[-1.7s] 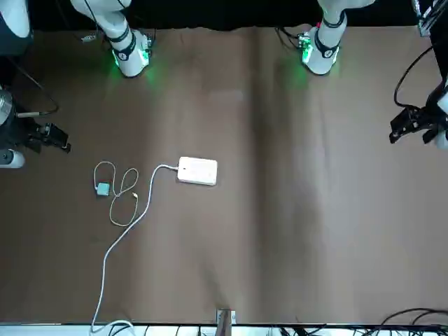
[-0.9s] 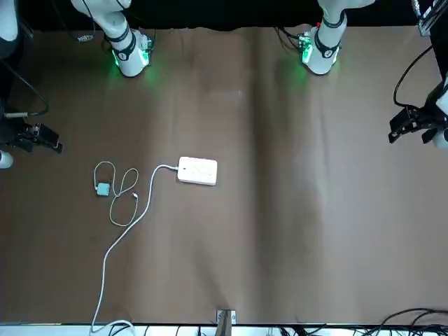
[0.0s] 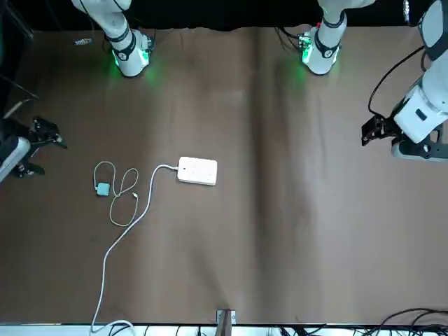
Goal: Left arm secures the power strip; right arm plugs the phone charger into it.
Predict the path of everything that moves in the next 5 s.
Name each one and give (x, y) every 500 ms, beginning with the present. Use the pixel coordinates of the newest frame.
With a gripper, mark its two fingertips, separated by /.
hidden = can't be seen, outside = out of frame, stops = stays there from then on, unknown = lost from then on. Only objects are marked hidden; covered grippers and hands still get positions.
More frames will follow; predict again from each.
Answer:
left gripper: (66, 147)/(44, 172) (58, 151)/(49, 185) (70, 163)/(67, 194) (89, 171)/(88, 199) (98, 174)/(97, 201) (104, 175)/(102, 201) (106, 177)/(104, 202) (106, 179)/(104, 202) (107, 179)/(105, 201) (107, 180)/(105, 199) (108, 183)/(106, 197)
right gripper: (363, 145)/(394, 148) (330, 152)/(354, 156) (305, 153)/(327, 157) (276, 153)/(292, 158) (257, 157)/(270, 160) (242, 161)/(251, 163) (223, 167)/(228, 168) (211, 169)/(214, 171) (208, 169)/(211, 171) stops

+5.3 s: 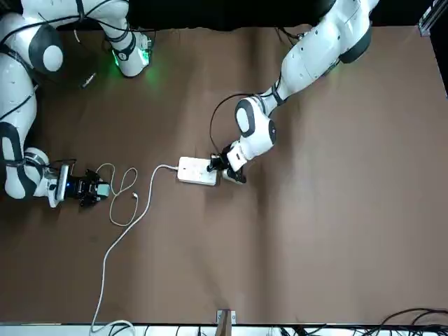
teal phone charger with white cable: (103, 190) (94, 189) (69, 186) (81, 181) (98, 175) (118, 157) (142, 127) (164, 118) (178, 134) (185, 150) (188, 157)
left gripper: (108, 183)/(106, 197) (98, 182)/(96, 197) (75, 178)/(73, 195) (88, 172)/(83, 189) (105, 167)/(99, 181) (124, 151)/(119, 161) (147, 122)/(146, 131) (170, 115)/(170, 122) (183, 131)/(183, 138) (188, 146)/(187, 154) (192, 153)/(190, 161)

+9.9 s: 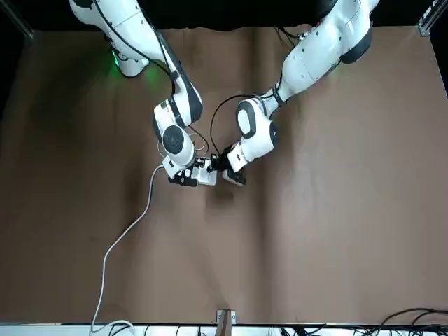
left gripper: (197, 160)/(194, 169) (194, 165)/(192, 173) (192, 169)/(191, 176) (173, 173)/(172, 179) (121, 171)/(119, 177) (76, 139)/(73, 146) (57, 125)/(54, 131) (60, 128)/(57, 134) (64, 135)/(61, 141) (66, 139)/(63, 144) (66, 141)/(63, 147)
right gripper: (207, 169)/(210, 171) (207, 169)/(210, 171) (207, 169)/(210, 171) (207, 169)/(210, 171) (208, 170)/(210, 172) (211, 178)/(214, 180) (215, 183)/(217, 185) (227, 183)/(230, 185) (254, 185)/(256, 187) (297, 190)/(300, 191) (340, 187)/(344, 188)

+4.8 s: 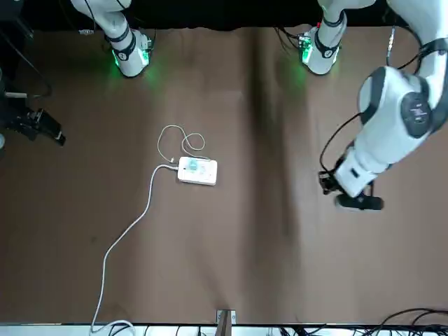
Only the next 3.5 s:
right gripper: (324, 192)/(328, 193) (363, 179)/(368, 180) (397, 166)/(404, 166) (394, 152)/(412, 151) (391, 147)/(418, 145) (389, 142)/(423, 139) (392, 139)/(426, 137) (392, 140)/(427, 137)

